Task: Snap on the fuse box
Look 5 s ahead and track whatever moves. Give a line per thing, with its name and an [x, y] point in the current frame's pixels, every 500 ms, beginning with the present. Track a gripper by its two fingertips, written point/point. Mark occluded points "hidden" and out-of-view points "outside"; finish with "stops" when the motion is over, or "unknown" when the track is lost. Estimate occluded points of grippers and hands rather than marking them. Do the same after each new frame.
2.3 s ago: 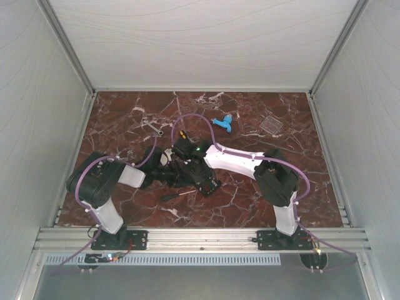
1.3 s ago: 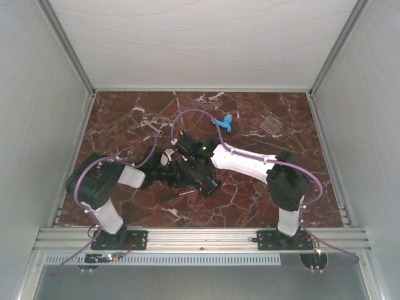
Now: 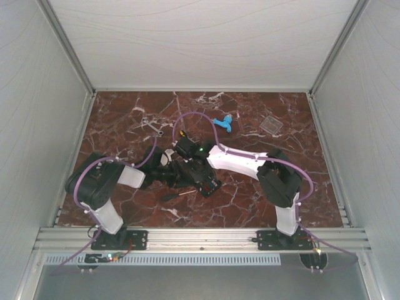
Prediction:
black fuse box base: [207, 184] [207, 184] [207, 184] [207, 184] [207, 184] [207, 184] [207, 184] [207, 184] [205, 180] [201, 176] [199, 176]
clear plastic fuse box cover: [271, 125] [271, 125] [271, 125] [270, 125] [269, 124] [259, 129] [249, 133] [241, 137] [234, 142] [221, 149] [209, 156]
robot's left gripper: [194, 184]/[195, 183] [189, 180]/[195, 174] [168, 173]/[183, 167] [157, 174]/[175, 170] [159, 172]/[176, 167] [169, 170]/[183, 168] [194, 163]/[204, 164] [199, 171]/[205, 173] [198, 171]/[201, 171] [189, 167]/[191, 167] [187, 174]/[189, 173]
robot's right gripper: [200, 181]/[201, 180] [215, 154]/[224, 151] [258, 124]/[271, 130] [275, 125]/[281, 134] [272, 125]/[273, 129] [269, 126]/[270, 128] [252, 135]/[253, 136] [245, 138]/[246, 139] [240, 141]/[241, 142] [228, 145]/[228, 146] [214, 154]/[215, 155]

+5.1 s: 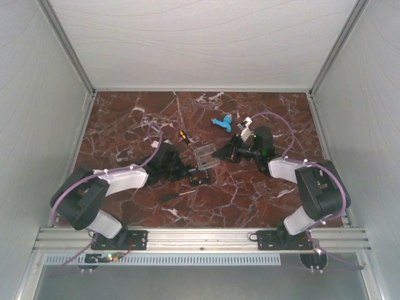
clear plastic fuse box cover: [207, 157] [198, 168] [198, 171] [198, 171] [199, 172] [199, 172] [200, 173] [200, 173] [200, 173] [201, 177] [201, 177]
robot's left gripper: [186, 175]/[190, 173] [177, 177]/[185, 171] [179, 178]/[187, 172] [181, 181]/[189, 176] [186, 180]/[190, 178] [189, 180]/[191, 178] [188, 180]/[193, 177] [190, 180]/[193, 178] [192, 181]/[194, 180] [192, 186]/[196, 183] [187, 178]/[193, 173]
robot's right gripper: [212, 155]/[213, 156] [202, 165]/[203, 166] [202, 170]/[204, 171] [202, 170]/[204, 171] [202, 169]/[205, 172] [205, 168]/[211, 170] [206, 170]/[214, 172] [205, 176]/[211, 177] [206, 176]/[210, 177] [207, 178]/[212, 179] [204, 163]/[210, 165]

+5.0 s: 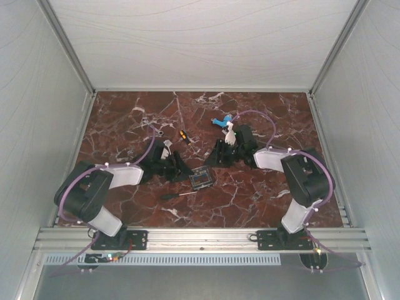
robot's left gripper: [188, 177]/[193, 173] [191, 177]/[194, 174] [194, 183]/[196, 180] [186, 182]/[194, 177] [192, 181]/[198, 178] [193, 182]/[197, 180] [191, 184]/[196, 181] [193, 185]/[197, 183] [194, 186]/[197, 184] [190, 186]/[200, 181] [180, 170]/[192, 164]
robot's right gripper: [204, 164]/[210, 165] [204, 167]/[207, 168] [197, 162]/[201, 163] [211, 155]/[218, 157] [213, 175]/[219, 177] [204, 166]/[207, 167] [206, 170]/[212, 171] [209, 176]/[212, 177] [208, 174]/[211, 174] [205, 166]/[211, 166] [207, 179]/[215, 181]

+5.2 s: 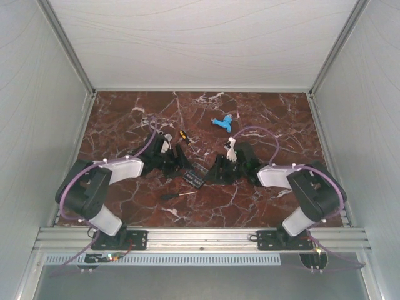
black fuse box base: [196, 176] [199, 174] [206, 171] [215, 167] [213, 167] [212, 167] [211, 166] [207, 166] [207, 168] [206, 170] [206, 172]
clear plastic fuse box cover: [196, 175] [199, 173] [206, 170] [215, 166] [213, 166] [212, 166] [211, 164] [207, 164] [207, 167] [206, 169] [206, 171]
robot's left gripper: [182, 174]/[193, 168] [188, 177]/[197, 170] [200, 185]/[210, 178] [212, 185]/[222, 181] [193, 166]/[204, 163] [201, 172]/[208, 170] [200, 172]/[205, 170] [197, 174]/[202, 172] [181, 176]/[195, 170] [134, 160]/[149, 147] [106, 164]/[124, 152]
robot's right gripper: [204, 178]/[212, 181] [199, 159]/[208, 163] [219, 165]/[229, 170] [222, 170]/[233, 174] [215, 171]/[225, 176] [214, 170]/[221, 174] [214, 169]/[220, 172] [211, 170]/[216, 171] [221, 165]/[233, 167] [264, 142]/[285, 149] [270, 152]/[290, 158]

